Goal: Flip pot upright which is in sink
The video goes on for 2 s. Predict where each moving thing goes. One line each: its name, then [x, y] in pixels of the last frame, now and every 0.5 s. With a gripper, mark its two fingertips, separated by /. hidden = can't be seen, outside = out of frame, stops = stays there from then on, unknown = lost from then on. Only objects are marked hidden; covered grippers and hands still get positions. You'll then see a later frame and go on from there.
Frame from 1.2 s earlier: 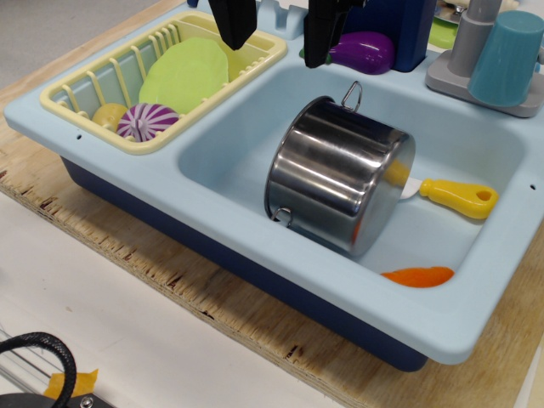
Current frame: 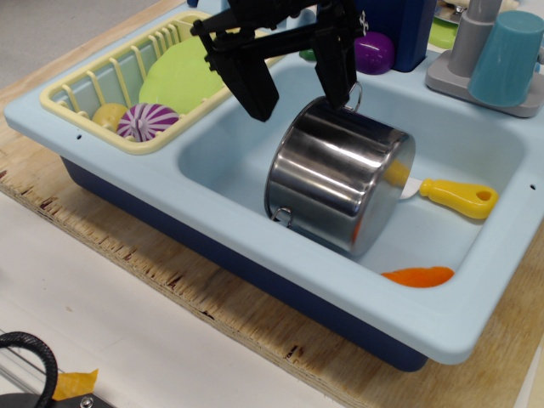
stainless steel pot: [338, 174] [342, 174] [377, 182] [354, 168] [316, 161]
black robot gripper: [264, 121]/[337, 108] [286, 153]/[362, 140] [343, 158]/[405, 153] [358, 154]/[396, 159] [344, 150]/[377, 159]

